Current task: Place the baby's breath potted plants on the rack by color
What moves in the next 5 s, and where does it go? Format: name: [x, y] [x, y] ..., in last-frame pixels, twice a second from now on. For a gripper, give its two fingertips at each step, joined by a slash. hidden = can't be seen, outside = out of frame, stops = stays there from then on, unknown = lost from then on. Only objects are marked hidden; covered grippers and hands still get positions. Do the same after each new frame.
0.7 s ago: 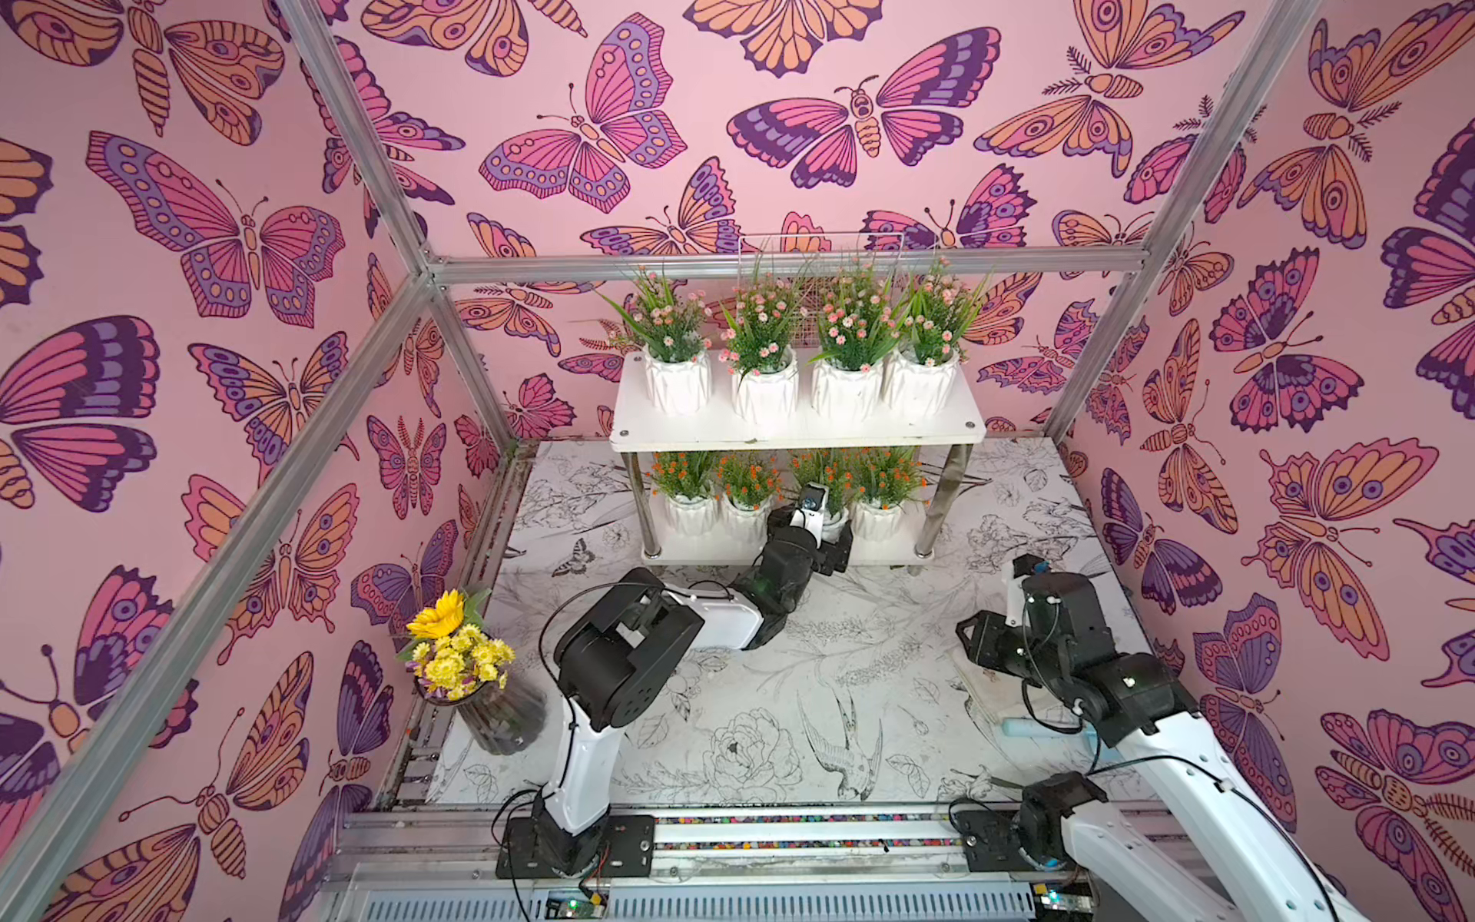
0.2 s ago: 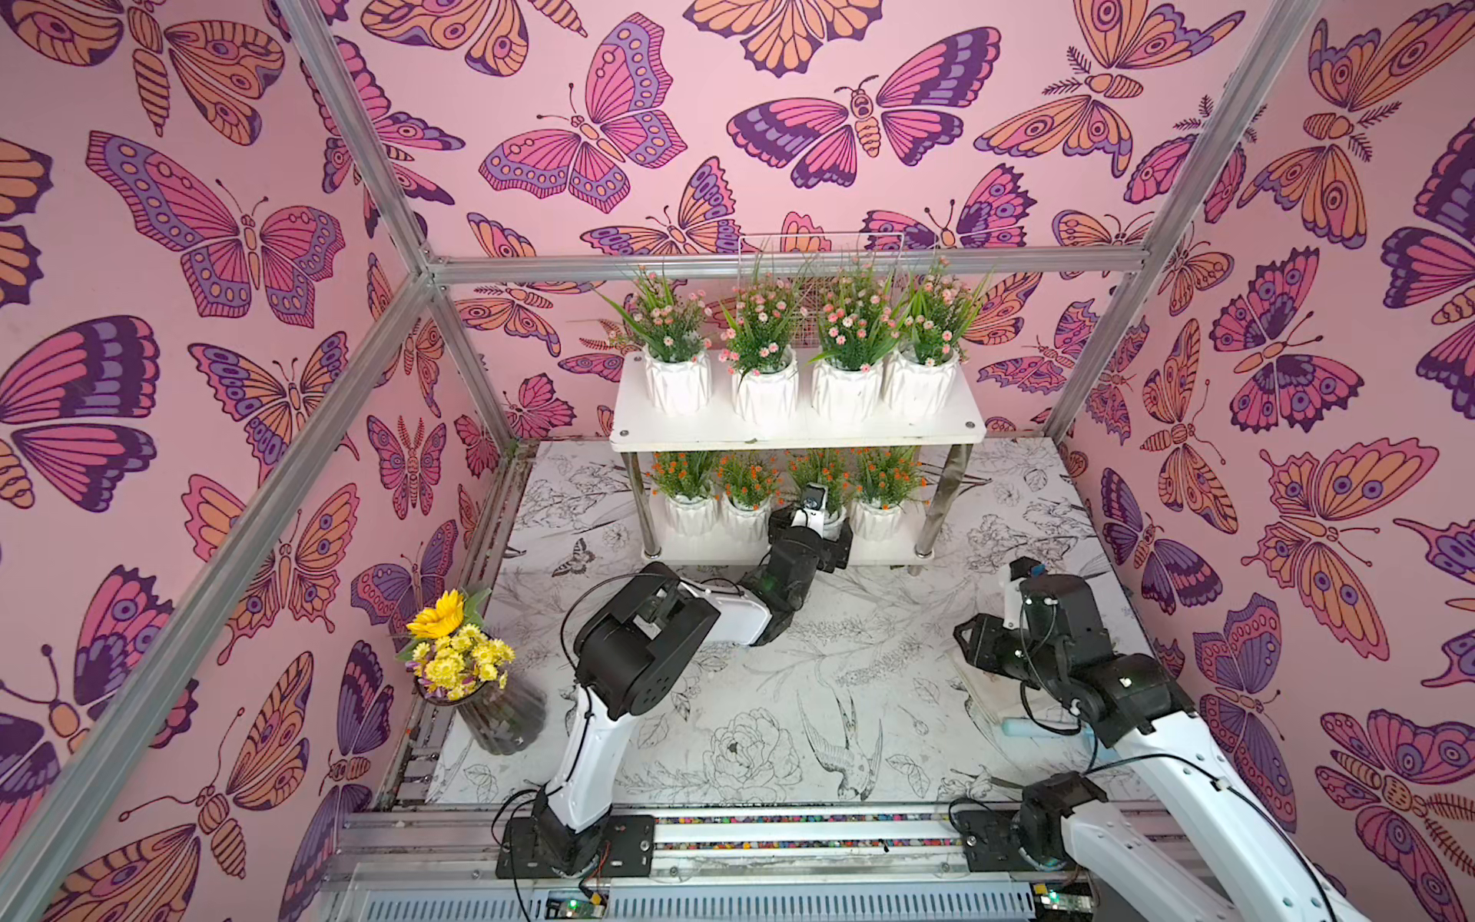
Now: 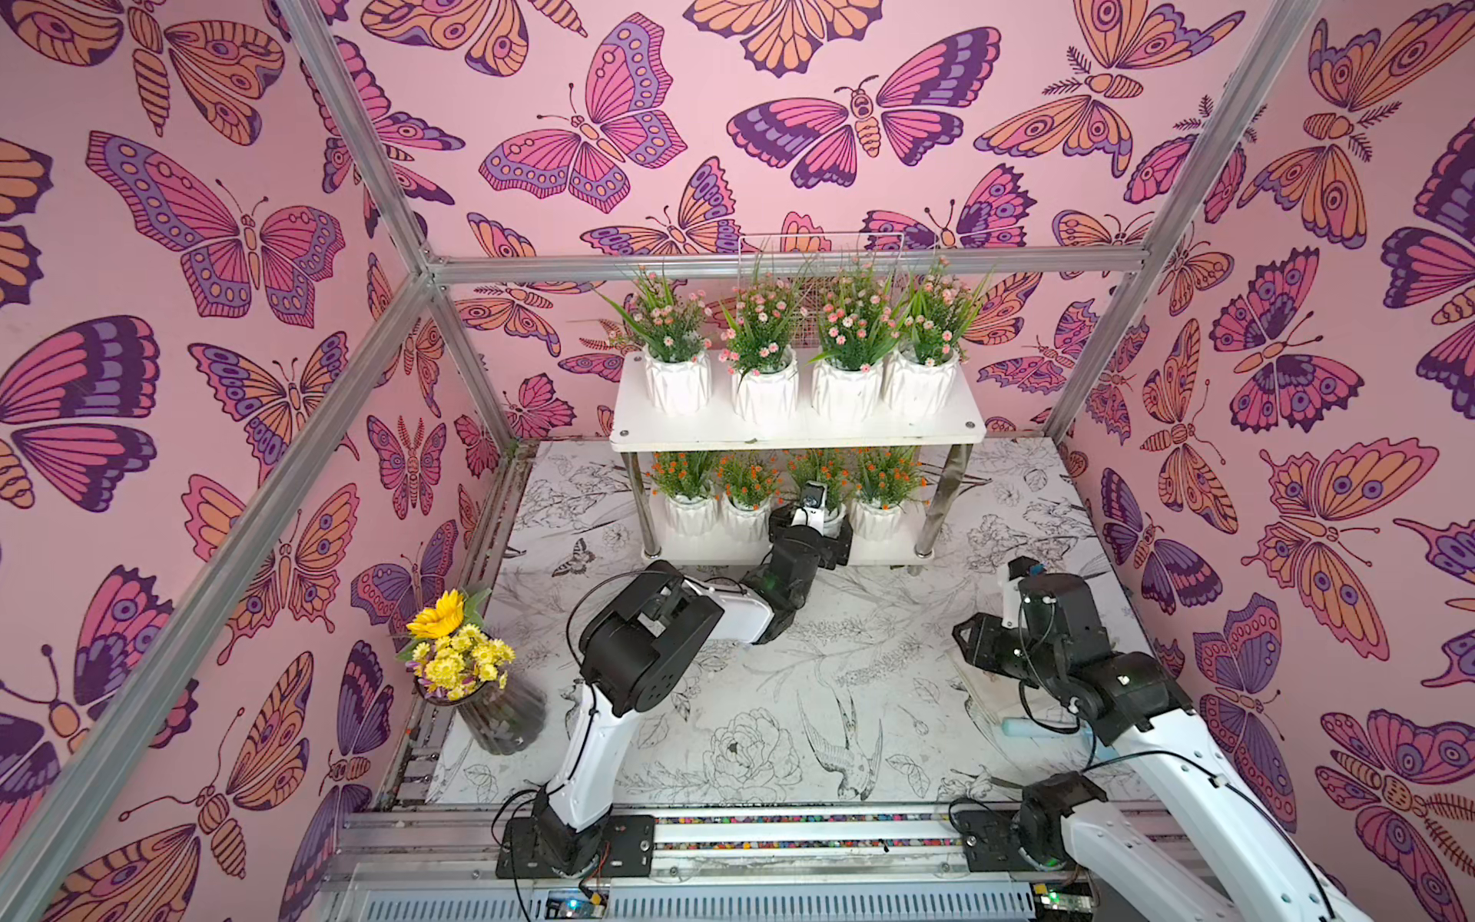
robot's left gripper: [799, 505]/[848, 517] [794, 499]/[848, 509] [789, 505]/[843, 516] [788, 515]/[843, 529] [786, 552]/[842, 572] [750, 565]/[809, 584] [679, 553]/[741, 567] [593, 551]/[659, 550] [549, 582]/[610, 571] [554, 581]/[613, 571] [567, 576]/[626, 571]
robot's right gripper: [953, 630]/[971, 635] [951, 628]/[969, 634] [951, 632]/[969, 638] [952, 632]/[971, 637] [946, 636]/[969, 643] [932, 627]/[974, 640] [952, 605]/[1002, 629] [991, 579]/[1042, 606] [1006, 577]/[1062, 603] [1013, 582]/[1072, 602] [995, 573]/[1050, 589]

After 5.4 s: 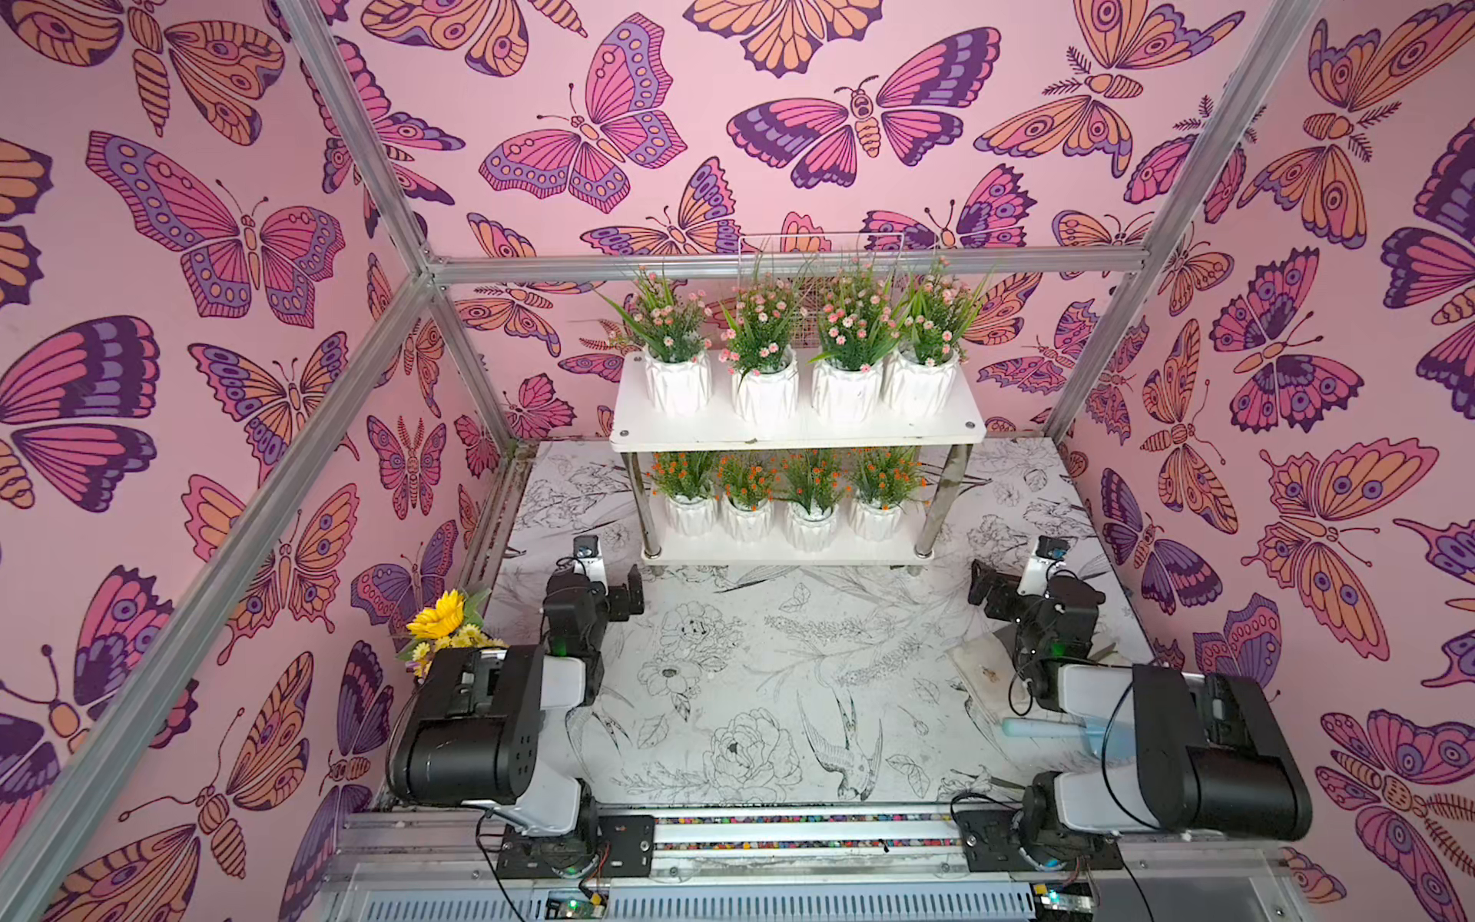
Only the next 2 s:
robot's right gripper: [975, 563]/[1028, 572] [950, 558]/[1000, 556] stops

